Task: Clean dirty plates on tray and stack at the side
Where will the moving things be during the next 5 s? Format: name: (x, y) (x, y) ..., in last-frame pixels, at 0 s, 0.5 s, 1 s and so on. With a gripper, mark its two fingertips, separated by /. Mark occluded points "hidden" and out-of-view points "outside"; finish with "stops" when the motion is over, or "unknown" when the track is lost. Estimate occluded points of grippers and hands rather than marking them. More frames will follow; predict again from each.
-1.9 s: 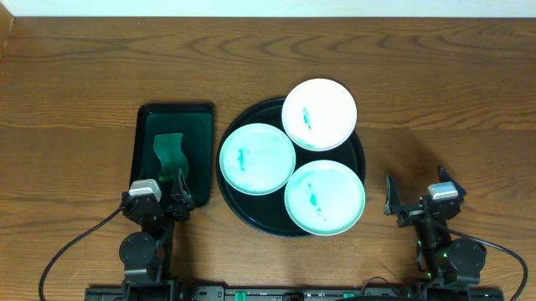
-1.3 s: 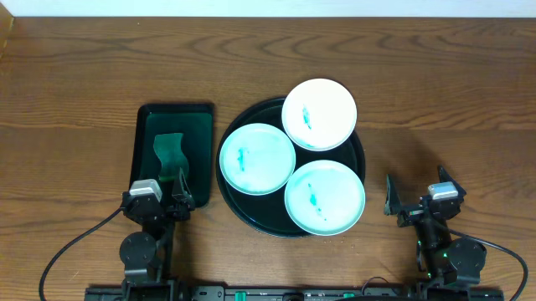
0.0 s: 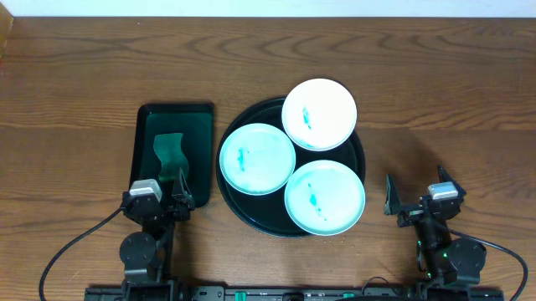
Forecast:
green sponge: (171, 157) (171, 157) (171, 157) (171, 157) (171, 157) (171, 157) (171, 157) (171, 157) (173, 155) (176, 150) (187, 147)
robot's left gripper: (146, 174)/(178, 169) (146, 175)/(178, 169) (137, 153)/(170, 144) (171, 139)/(200, 129) (155, 152)/(186, 141) (142, 155)/(174, 144) (143, 160)/(174, 150) (162, 159)/(181, 155) (173, 161)/(175, 160) (169, 144)/(171, 143) (181, 143)/(183, 142)
robot's right gripper: (389, 174)/(437, 166) (386, 175)/(433, 165) (384, 153)/(431, 138) (368, 118)/(398, 119) (297, 143)/(318, 140) (294, 157)/(303, 156) (294, 153)/(294, 153) stops

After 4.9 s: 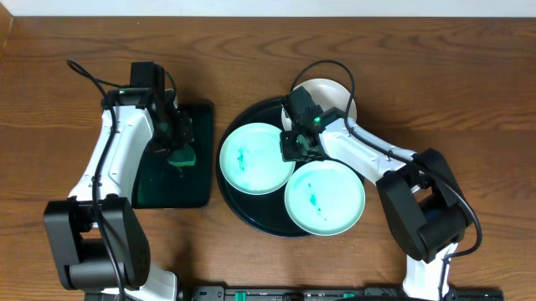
green sponge: (179, 147) (216, 148) (238, 155) (256, 162) (250, 164) (240, 163) (237, 160) (243, 160) (267, 164) (267, 160) (259, 160)
white plate: (319, 115) (319, 115) (319, 115) (319, 115) (318, 115) (318, 117) (323, 120) (326, 122) stops
mint green plate: (325, 197) (325, 197) (325, 197) (325, 197) (323, 198) (321, 200) (319, 203) stops
robot's left gripper: (180, 142)/(182, 142) (215, 140)/(217, 140) (240, 159)/(242, 159) (270, 160)/(272, 160) (249, 161)/(251, 161) (243, 163)/(245, 163) (240, 160)/(242, 159) (243, 157)/(244, 157) (278, 161)/(279, 161) (284, 153)/(286, 153) (242, 157)/(243, 157)

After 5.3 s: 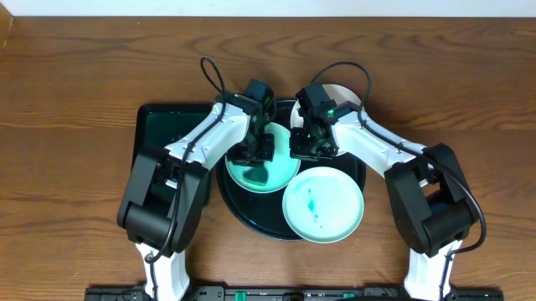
green sponge: (255, 166) (209, 132) (156, 125) (152, 125) (152, 125) (152, 124) (152, 123) (152, 122) (152, 122) (152, 122) (188, 129)
mint green plate: (263, 157) (263, 156) (268, 142) (264, 139) (272, 140) (307, 96) (423, 119) (418, 135) (414, 148) stops
white plate: (328, 120) (329, 121) (330, 121) (330, 121) (330, 121) (330, 121) (330, 121) (330, 121) (329, 122) (324, 123) (307, 132)
robot's left gripper: (260, 164)/(262, 164) (210, 128)/(212, 127) (151, 118)/(153, 118) (148, 118)/(150, 117) (148, 119)/(150, 118) (148, 118)/(150, 117) (148, 116)/(150, 115) (148, 115)/(150, 114) (148, 115)/(150, 114) (148, 115)/(150, 114) (157, 115)/(159, 114)
robot's right gripper: (300, 155)/(300, 155) (299, 156)/(299, 156) (302, 128)/(302, 128) (285, 124)/(285, 124) (295, 130)/(295, 130) (357, 95)/(357, 95) (462, 135)/(462, 135) (451, 162)/(458, 167) (387, 103)/(407, 105) (360, 116)/(361, 116) (326, 117)/(326, 117)

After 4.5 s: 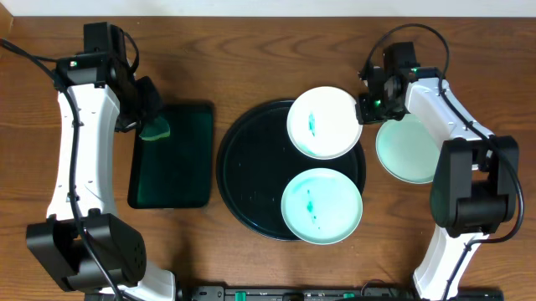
green sponge: (152, 122) (188, 129) (224, 136) (257, 145) (266, 150) (271, 151) (273, 154) (270, 152) (270, 153) (275, 151) (256, 145)
white plate: (324, 123) (307, 132) (289, 140) (276, 147) (276, 148) (276, 148) (275, 148) stops
robot's left gripper: (148, 115)/(150, 114) (157, 115)/(159, 114) (205, 114)/(207, 114) (260, 143)/(262, 143) (280, 140)/(281, 140) (272, 147)/(274, 147) (262, 150)/(264, 150) (284, 147)/(286, 147) (253, 148)/(255, 148) (288, 153)/(290, 153) (244, 143)/(246, 143)
robot's right gripper: (360, 116)/(361, 116) (326, 117)/(326, 117) (311, 142)/(311, 142) stops

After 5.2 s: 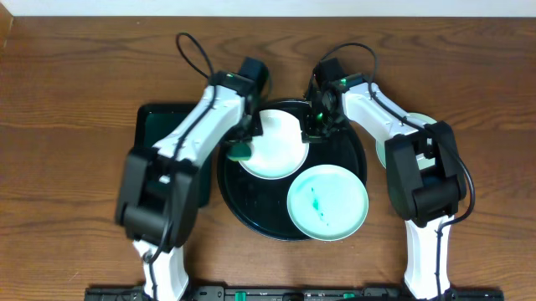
green sponge: (240, 142) (194, 130) (175, 125) stops
white plate: (272, 145) (284, 135) (303, 123) (312, 115) (353, 100) (405, 118) (418, 142) (414, 146) stops
mint green plate: (327, 202) (324, 206) (322, 207) (322, 207) (322, 207) (322, 207) (322, 207) (322, 207) (321, 206) (307, 188) (289, 166)
robot's left gripper: (238, 138)/(239, 138) (170, 114)/(173, 113) stops
robot's right gripper: (306, 141)/(306, 141) (316, 136)/(316, 136) (337, 114)/(337, 114) (330, 101)/(330, 101) (360, 101)/(360, 101) (480, 137)/(480, 137) (442, 159)/(452, 166) (373, 162)/(390, 165) (356, 208)/(365, 209) (349, 182)/(349, 182) (321, 168)/(328, 168)

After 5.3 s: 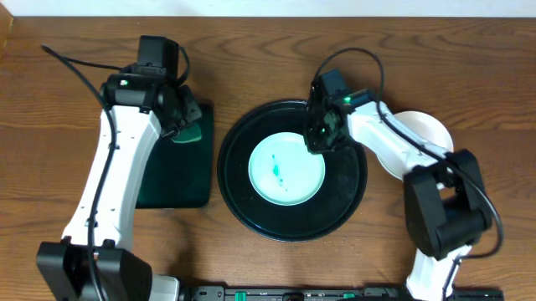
green sponge: (184, 124) (199, 128) (211, 128) (224, 130) (231, 130) (243, 140) (256, 149) (268, 159) (281, 170) (282, 176) (283, 181)
robot's left gripper: (181, 118)/(183, 117) (198, 122)/(200, 121) (209, 121)/(211, 120) (223, 124)/(225, 123) (229, 124)/(230, 124) (228, 125)/(230, 124) (251, 137)/(253, 137) (267, 155)/(269, 154) (288, 170)/(290, 170) (267, 175)/(268, 175) (290, 179)/(291, 179)
robot's right gripper: (312, 149)/(318, 149) (312, 160)/(322, 158) (314, 154)/(329, 148) (319, 159)/(322, 159) (311, 159)/(322, 159) (319, 169)/(319, 169) (318, 160)/(318, 160) stops

